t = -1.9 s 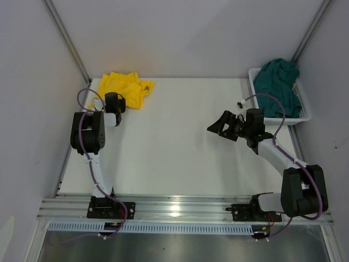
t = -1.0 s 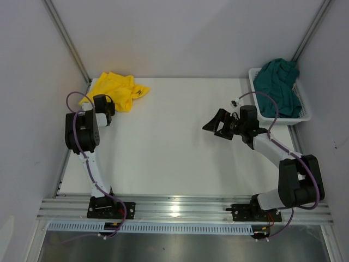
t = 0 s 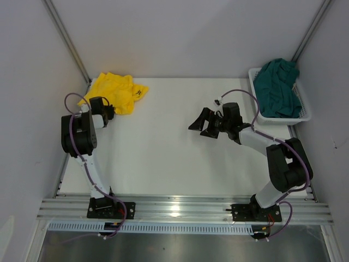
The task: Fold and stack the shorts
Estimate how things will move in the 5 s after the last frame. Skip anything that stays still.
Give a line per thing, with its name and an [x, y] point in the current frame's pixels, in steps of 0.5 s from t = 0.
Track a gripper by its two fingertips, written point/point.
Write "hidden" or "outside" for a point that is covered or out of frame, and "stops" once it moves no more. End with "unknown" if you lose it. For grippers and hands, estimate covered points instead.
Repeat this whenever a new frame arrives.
robot's left gripper: [114, 109]/[114, 109] [113, 116]/[116, 104] [117, 117]/[123, 104] [124, 81]/[137, 74] [128, 92]/[143, 90] [129, 95]/[144, 98] [130, 97]/[142, 101] [136, 99]/[136, 99] [130, 96]/[130, 96] [132, 96]/[135, 97] [131, 86]/[148, 85]
robot's right gripper: [189, 128]/[200, 133] [191, 130]/[202, 135] [193, 132]/[203, 137] [193, 133]/[203, 138] [193, 133]/[203, 138] [192, 133]/[202, 139] [192, 134]/[202, 139] [192, 133]/[201, 139] [192, 133]/[201, 140] [192, 133]/[201, 140] [200, 118]/[211, 124]

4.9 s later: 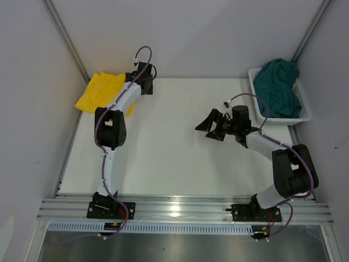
teal shorts: [277, 90] [277, 90] [277, 90] [277, 90] [277, 90] [277, 68] [238, 89] [203, 135] [181, 168] [183, 170] [183, 171]
robot's left gripper: [130, 92]/[145, 92] [128, 102]/[147, 98] [133, 125]/[151, 120] [127, 137]/[145, 134] [121, 144]/[138, 138] [121, 145]/[138, 139] [120, 144]/[137, 138] [108, 142]/[125, 133] [119, 147]/[136, 140] [136, 146]/[153, 143] [154, 138]/[170, 137]
robot's right gripper: [196, 128]/[206, 134] [231, 93]/[244, 102] [255, 84]/[266, 96] [257, 78]/[269, 88] [263, 84]/[263, 84] [291, 36]/[291, 36] [255, 19]/[255, 19] [186, 102]/[186, 102] [207, 131]/[207, 131] [213, 150]/[213, 150] [207, 160]/[217, 159]

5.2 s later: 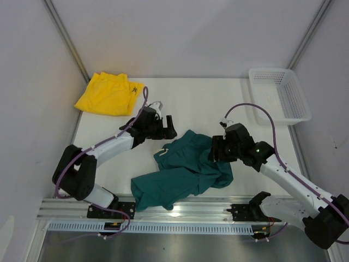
teal shorts: [183, 171] [183, 171] [184, 171] [185, 170] [185, 169] [185, 169] [185, 169] [185, 169] [179, 161] [163, 142] [160, 141]
robot's left gripper: [161, 135]/[176, 134] [176, 127]/[190, 128] [187, 135]/[196, 135] [189, 123]/[189, 123] [174, 106]/[175, 106] [177, 126]/[185, 124] [183, 129]/[189, 127] [189, 129]/[192, 128] [190, 122]/[190, 122] [174, 90]/[174, 90] [168, 93]/[168, 93]
robot's right gripper: [209, 157]/[220, 156] [218, 146]/[229, 148] [219, 145]/[229, 148] [217, 148]/[227, 150] [210, 153]/[220, 155] [209, 152]/[218, 154] [209, 152]/[219, 154] [209, 152]/[219, 154] [208, 154]/[217, 156] [194, 163]/[204, 163] [197, 155]/[208, 151]

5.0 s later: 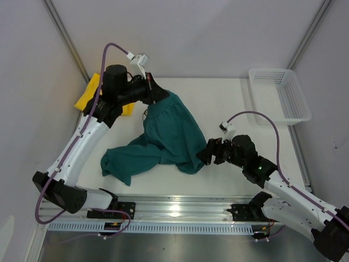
teal shorts: [160, 141] [159, 138] [159, 138] [159, 138] [159, 138] [159, 138] [159, 138] [158, 139] [160, 136] [157, 114] [154, 104]
robot's left gripper: [169, 94]/[169, 94] [163, 87]/[163, 87] [161, 88]/[161, 88] [161, 89]/[161, 89] [161, 88]/[161, 88] [161, 89]/[161, 89] [161, 89]/[161, 89] [160, 89]/[160, 89] [153, 86]/[153, 86] [112, 47]/[112, 47] [91, 45]/[91, 45]
robot's right gripper: [196, 155]/[208, 151] [199, 154]/[211, 149] [199, 149]/[210, 143] [203, 146]/[211, 142] [209, 152]/[214, 153] [205, 153]/[210, 156] [200, 146]/[205, 149] [199, 149]/[201, 150] [211, 144]/[211, 144] [243, 119]/[243, 119] [255, 108]/[255, 108]

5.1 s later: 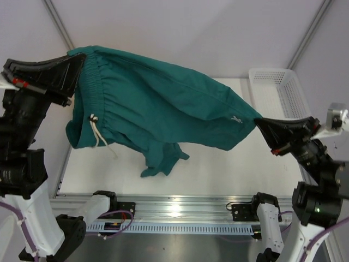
teal shorts: [155, 105] [146, 141] [159, 123] [163, 107] [130, 173] [169, 159] [177, 143] [183, 128] stops
robot's left gripper: [82, 50]/[82, 50] [17, 111]/[17, 111] [122, 28]/[122, 28] [66, 90]/[66, 90] [53, 99]/[53, 99] [140, 93]/[140, 93] [158, 86]/[158, 86] [165, 68]/[174, 66] [150, 59]/[165, 55] [123, 93]/[139, 86] [115, 115]/[130, 107]
robot's right gripper: [257, 116]/[257, 116] [271, 142]/[271, 142] [254, 83]/[254, 83] [270, 127]/[270, 127] [274, 147]/[274, 147] [237, 130]/[237, 130] [239, 123]/[239, 123] [246, 115]/[248, 117] [236, 102]/[248, 109] [190, 161]/[202, 159] [172, 197]/[185, 192]

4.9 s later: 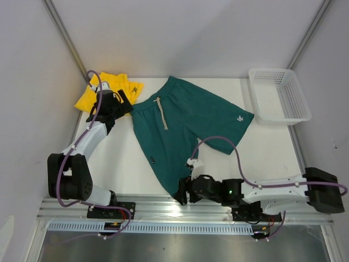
teal shorts: [184, 127] [184, 127] [184, 127] [189, 133] [190, 134] [191, 136] [190, 137] [188, 139] [173, 146] [167, 143] [170, 141]
robot's left gripper: [114, 113]/[130, 105] [115, 117]/[130, 109] [115, 118]/[129, 109] [123, 123]/[136, 114] [132, 129]/[142, 121] [131, 132]/[139, 123] [132, 130]/[137, 124] [131, 125]/[131, 125] [114, 113]/[114, 113] [111, 103]/[111, 103] [117, 92]/[117, 92]
robot's right gripper: [174, 196]/[187, 190] [161, 194]/[173, 190] [165, 190]/[165, 190] [182, 202]/[182, 202] [188, 203]/[188, 203] [189, 203]/[189, 203] [190, 204]/[190, 204] [184, 209]/[184, 209] [168, 213]/[168, 213] [196, 168]/[196, 168] [212, 146]/[212, 146]

